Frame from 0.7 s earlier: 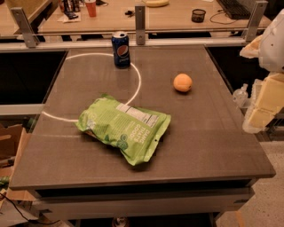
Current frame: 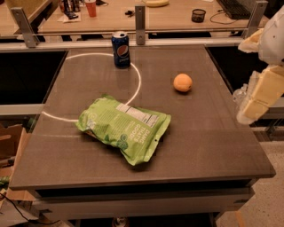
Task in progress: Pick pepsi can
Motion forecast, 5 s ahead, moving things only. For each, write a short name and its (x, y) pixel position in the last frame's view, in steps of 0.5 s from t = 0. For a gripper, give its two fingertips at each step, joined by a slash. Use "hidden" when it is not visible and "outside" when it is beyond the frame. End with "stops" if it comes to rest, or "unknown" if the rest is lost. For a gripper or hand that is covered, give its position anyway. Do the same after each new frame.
robot gripper: (242, 120)/(240, 47) (228, 91)/(232, 30) (214, 61)/(224, 13) (198, 42)/(213, 3) (178, 40)/(197, 10) (164, 41)/(186, 16) (161, 47)/(186, 21) (156, 55)/(184, 29) (146, 67)/(179, 43) (139, 68)/(173, 46) (133, 67)/(164, 45)

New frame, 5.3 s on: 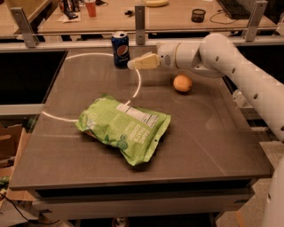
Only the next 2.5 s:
robot gripper: (129, 65)/(158, 45) (123, 61)/(149, 41) (117, 60)/(143, 41) (113, 60)/(138, 41) (114, 57)/(133, 43) (115, 55)/(129, 44)

